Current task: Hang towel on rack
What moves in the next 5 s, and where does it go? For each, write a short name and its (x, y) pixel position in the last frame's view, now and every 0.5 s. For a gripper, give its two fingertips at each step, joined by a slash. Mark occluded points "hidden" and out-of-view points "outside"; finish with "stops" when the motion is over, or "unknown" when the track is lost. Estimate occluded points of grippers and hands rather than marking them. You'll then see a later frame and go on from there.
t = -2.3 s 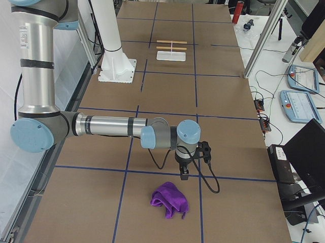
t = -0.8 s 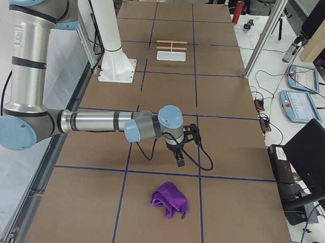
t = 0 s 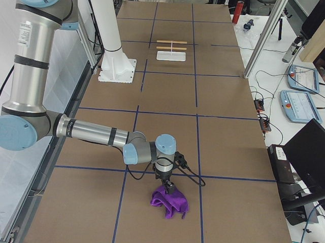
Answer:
purple towel: (170, 199) (170, 199) (176, 198) (186, 191) (200, 156) (210, 120) (203, 96) (195, 75) (189, 58) (184, 52) (182, 51)
robot's left gripper: outside outside outside outside outside outside (199, 8)/(200, 10) (191, 24)/(196, 24) (184, 40)/(190, 41) (182, 44)/(189, 44) (182, 45)/(189, 45)
robot's right gripper: (158, 178)/(167, 192) (154, 189)/(163, 201) (158, 193)/(161, 197) (181, 186)/(182, 186) (206, 151)/(207, 151) (210, 116)/(210, 117) (202, 88)/(203, 89) (192, 71)/(193, 71) (186, 55)/(186, 56) (180, 50)/(181, 50) (178, 49)/(179, 49)

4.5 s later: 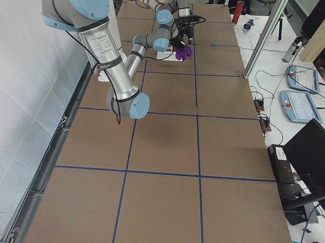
purple towel: (183, 52) (182, 51) (182, 51) (182, 51) (181, 52) (181, 55) (180, 57) (179, 49) (178, 45) (177, 47) (177, 49)
robot's left gripper: (182, 44)/(189, 44) (182, 45)/(189, 45) (185, 47)/(186, 47) (185, 46)/(185, 46) (185, 46)/(185, 46) (185, 46)/(185, 46) (181, 41)/(181, 41) (179, 37)/(179, 37) (179, 32)/(179, 32) (179, 31)/(179, 33) (184, 22)/(182, 26)
robot's right gripper: (180, 50)/(180, 50) (178, 49)/(179, 49) (178, 49)/(179, 49) (178, 49)/(179, 49) (178, 50)/(181, 51) (176, 55)/(187, 59) (183, 68)/(192, 74) (194, 87)/(202, 96) (201, 110)/(212, 120) (201, 118)/(212, 129) (196, 135)/(205, 149)

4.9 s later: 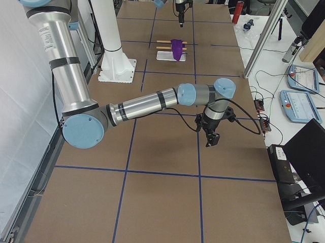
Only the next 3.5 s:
robot's left gripper: (183, 23)/(182, 27) (191, 6)/(187, 12) outside/(185, 1) outside stops
robot's right gripper: (197, 133)/(206, 147) (184, 152)/(189, 170) (182, 158)/(185, 176) (188, 156)/(190, 173) (189, 153)/(192, 171) stops

